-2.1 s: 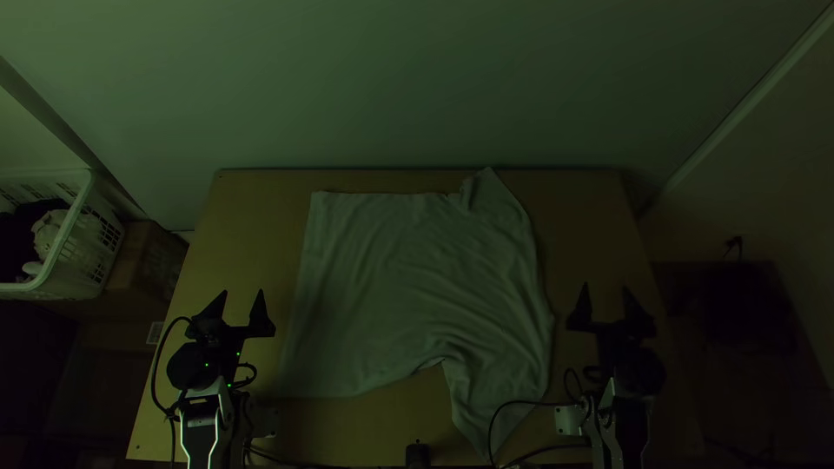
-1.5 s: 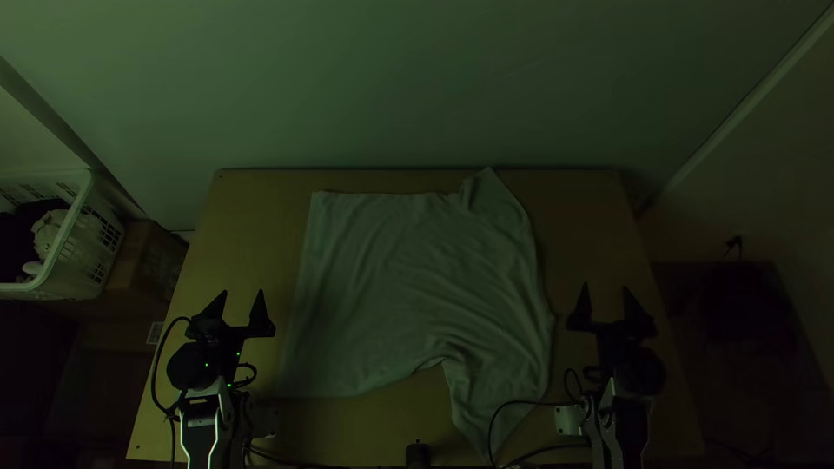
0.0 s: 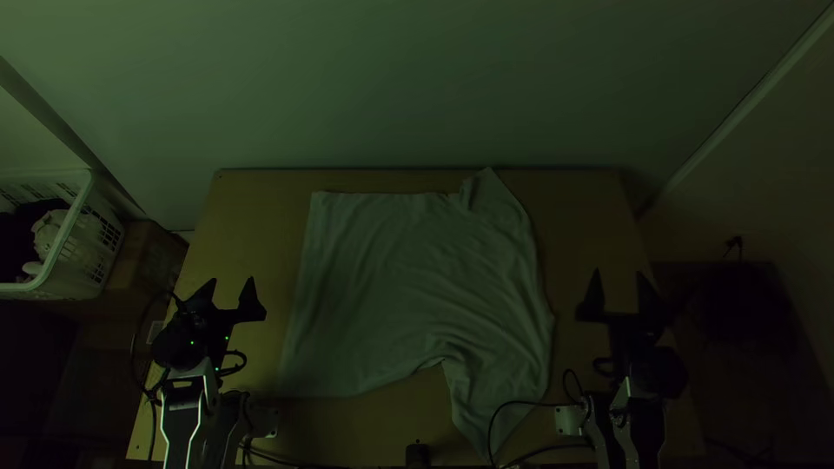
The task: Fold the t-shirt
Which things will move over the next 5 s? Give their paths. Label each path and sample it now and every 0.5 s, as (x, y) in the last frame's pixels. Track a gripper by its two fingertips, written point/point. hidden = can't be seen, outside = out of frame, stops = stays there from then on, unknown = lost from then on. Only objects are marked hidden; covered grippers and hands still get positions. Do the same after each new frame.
robot's left gripper: (215, 280)/(256, 277) (202, 223)/(245, 220) (211, 181)/(253, 177) (243, 169)/(279, 166) (266, 173)/(299, 171) (291, 188)/(321, 186) (293, 186)/(323, 185) (295, 192)/(325, 192) stops
robot's right gripper: (593, 267)/(638, 270) (599, 217)/(646, 219) (591, 170)/(637, 172) (565, 153)/(607, 155) (549, 157)/(587, 159) (535, 166)/(571, 169) (535, 167)/(570, 170) (534, 168)/(568, 173) (534, 171)/(568, 176) (527, 180)/(560, 186) (511, 187)/(542, 191)

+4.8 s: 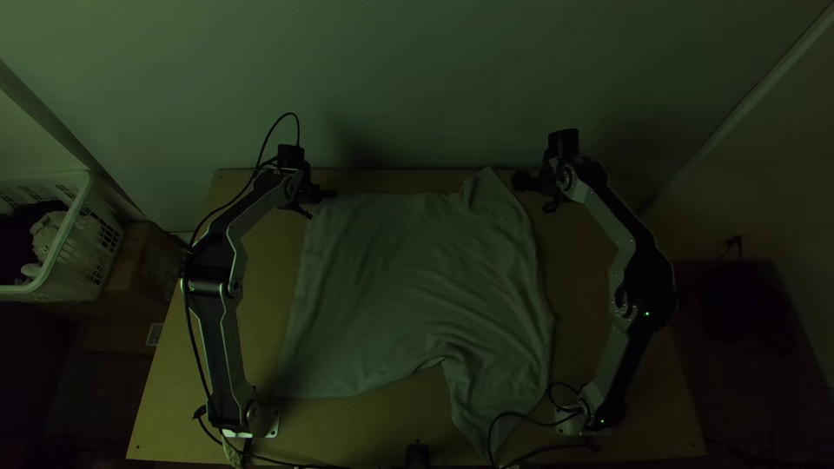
robot's left gripper: (298, 193)/(328, 195) (308, 189)/(308, 189) (293, 188)/(319, 189) (291, 188)/(317, 188) (298, 186)/(298, 186) (291, 172)/(291, 172) (295, 196)/(295, 196) (292, 203)/(292, 203) (289, 213)/(289, 213) (285, 226)/(290, 226) (289, 229)/(289, 229)
robot's right gripper: (516, 183)/(548, 187) (506, 189)/(536, 193) (503, 199)/(533, 203) (504, 203)/(534, 207) (511, 186)/(541, 190) (510, 164)/(540, 169) (511, 183)/(541, 186) (514, 204)/(545, 207) (518, 221)/(550, 224) stops

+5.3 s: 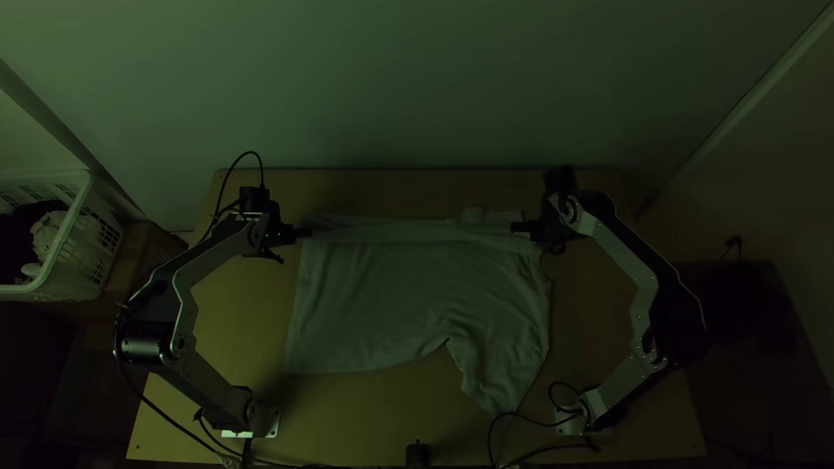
robot's left gripper: (289, 234)/(289, 234) (283, 245)/(310, 244) (282, 244)/(314, 243) (270, 230)/(304, 230) (266, 267)/(300, 271) (264, 315)/(298, 320) (268, 339)/(301, 352) (268, 351)/(300, 367) (268, 360)/(299, 377) (267, 363)/(298, 382) (266, 358)/(298, 375)
robot's right gripper: (517, 235)/(551, 237) (515, 251)/(547, 253) (521, 243)/(553, 247) (540, 224)/(577, 230) (546, 257)/(583, 266) (533, 298)/(571, 305) (529, 319)/(565, 329) (525, 323)/(561, 334) (524, 327)/(560, 338) (520, 345)/(556, 356) (518, 362)/(555, 370)

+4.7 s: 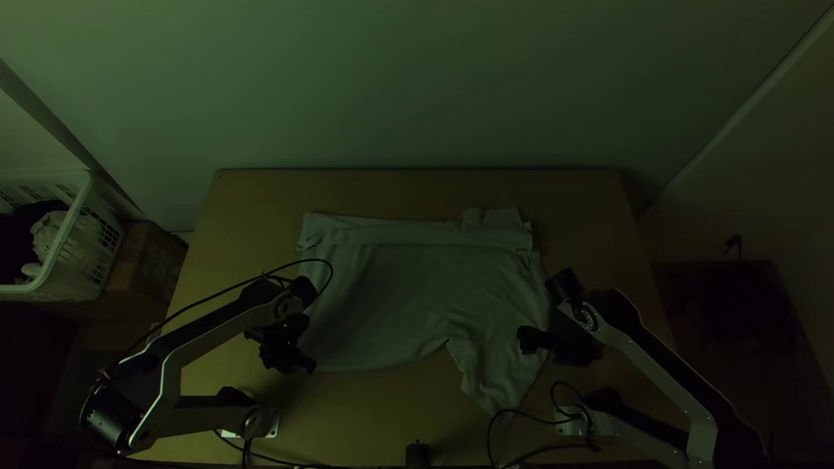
light grey t-shirt: (426, 298) (427, 297) (427, 296) (427, 292) (425, 281) (423, 269) (422, 261) (421, 254) stops
robot's left gripper: (266, 362)/(297, 380) (266, 357)/(298, 373) (268, 347)/(300, 363) (257, 335)/(291, 346) (255, 311)/(290, 321) (259, 277)/(293, 285) (265, 249)/(299, 257) (269, 228)/(302, 235) (275, 225)/(307, 231) (275, 224)/(307, 227) (275, 241)/(302, 234)
robot's right gripper: (518, 351)/(554, 360) (515, 359)/(551, 367) (512, 353)/(549, 359) (529, 343)/(566, 350) (532, 317)/(571, 324) (531, 285)/(569, 293) (525, 250)/(561, 258) (519, 233)/(553, 240) (516, 226)/(547, 233) (519, 222)/(551, 227) (551, 190)/(586, 201)

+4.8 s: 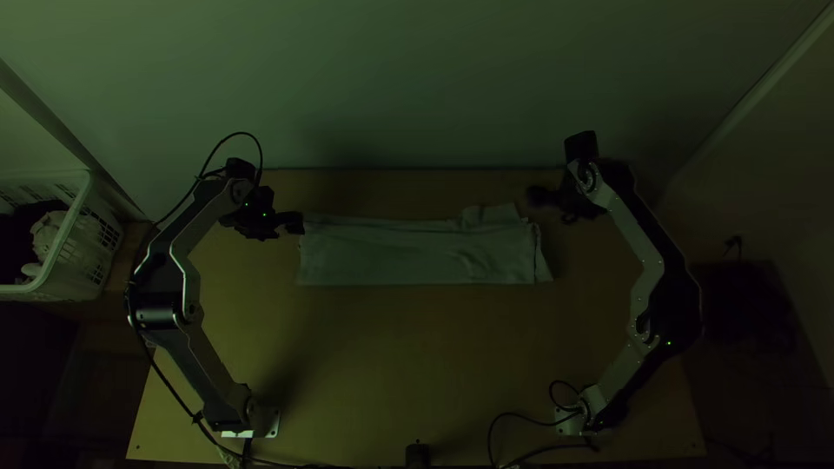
light grey t-shirt: (424, 250) (424, 250) (424, 250) (424, 250) (411, 250) (377, 251) (342, 251) (346, 248) (366, 247) (386, 246) (393, 248)
robot's left gripper: (274, 236)/(304, 233) (280, 243)/(302, 232) (288, 248)/(308, 237) (320, 245)/(340, 237) (323, 249)/(345, 241) (269, 255)/(294, 245) (226, 249)/(257, 241) (245, 222)/(280, 222) (290, 210)/(325, 214) (341, 219)/(375, 224) (380, 227)/(413, 232)
robot's right gripper: (533, 202)/(568, 210) (562, 182)/(598, 195) (569, 174)/(606, 189) (571, 176)/(608, 191) (566, 189)/(603, 203) (558, 198)/(594, 211) (558, 198)/(594, 210) (564, 198)/(600, 212) (565, 206)/(601, 220) (564, 212)/(600, 226) (563, 221)/(598, 234)

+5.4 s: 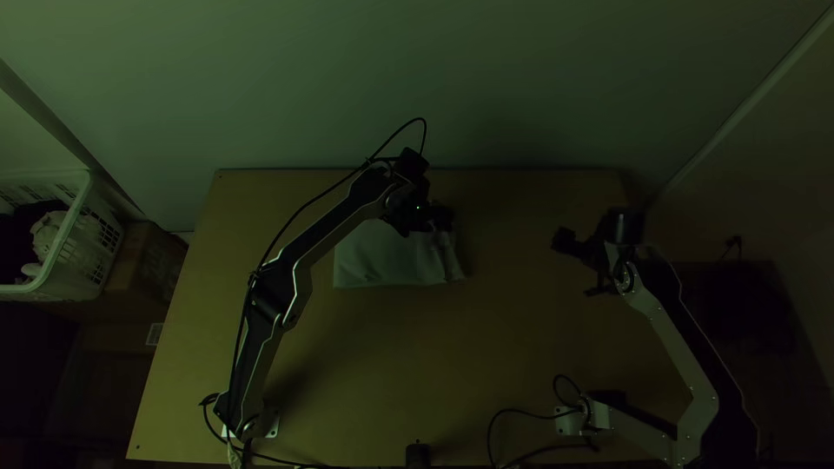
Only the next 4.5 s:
robot's left gripper: (425, 230)/(456, 230) (410, 212)/(440, 206) (340, 167)/(371, 161) (248, 168)/(282, 160) (171, 195)/(211, 185) (163, 231)/(206, 224) (178, 259)/(223, 256) (196, 276)/(239, 274) (209, 285)/(250, 283) (198, 287)/(240, 283)
robot's right gripper: (555, 233)/(590, 246) (554, 237)/(588, 249) (562, 209)/(602, 216) (606, 185)/(653, 192) (637, 184)/(689, 191) (643, 226)/(698, 228) (617, 247)/(668, 248) (593, 260)/(639, 260) (566, 280)/(606, 280) (565, 282)/(605, 282)

